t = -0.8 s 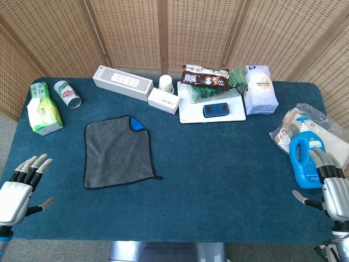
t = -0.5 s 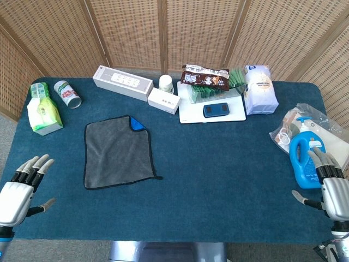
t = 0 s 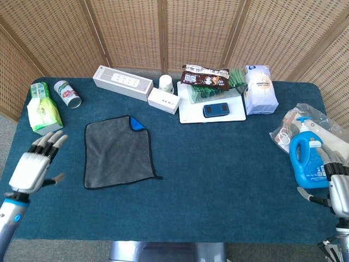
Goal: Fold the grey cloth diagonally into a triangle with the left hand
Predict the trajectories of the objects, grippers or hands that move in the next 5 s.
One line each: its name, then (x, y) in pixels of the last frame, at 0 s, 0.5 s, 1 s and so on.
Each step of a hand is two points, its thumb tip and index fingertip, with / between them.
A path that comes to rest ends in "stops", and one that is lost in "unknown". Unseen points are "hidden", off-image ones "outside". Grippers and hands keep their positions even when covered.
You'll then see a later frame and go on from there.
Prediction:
left robot hand: (64, 175)/(67, 136) (90, 152)/(99, 119) (114, 134)/(128, 105) (125, 133)/(140, 109) (131, 133)/(144, 112) (134, 130)/(145, 115) (137, 129)/(143, 119) (136, 128)/(140, 123) (135, 127)/(138, 123) (132, 129)/(136, 125) (121, 142)/(125, 137)
right robot hand: (298, 188)/(317, 147) (306, 184)/(328, 145) (314, 180)/(338, 142) (317, 179)/(341, 142) (318, 179)/(343, 142) (319, 179)/(344, 142) (319, 179)/(344, 142) (317, 179)/(342, 142) (314, 180)/(339, 142) (311, 182)/(333, 143) (309, 183)/(331, 144)

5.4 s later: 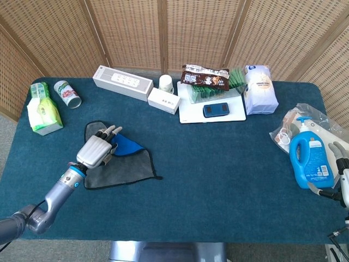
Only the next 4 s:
grey and blue cloth: (115, 158) (112, 160) (110, 162) (109, 163) stops
left robot hand: (112, 154)/(115, 150) (104, 167)/(106, 162) (97, 173)/(99, 169) (90, 181)/(91, 177) (86, 185)/(88, 181) (83, 188)/(86, 182) (83, 188)/(92, 174) (79, 183)/(91, 158) (62, 174)/(65, 145)
right robot hand: (308, 183)/(329, 144) (307, 183)/(328, 144) (307, 183)/(328, 145) (307, 183)/(327, 145) (306, 184)/(326, 145) (305, 185)/(326, 146) (305, 185)/(325, 145) (304, 185)/(324, 146) (300, 187)/(320, 148)

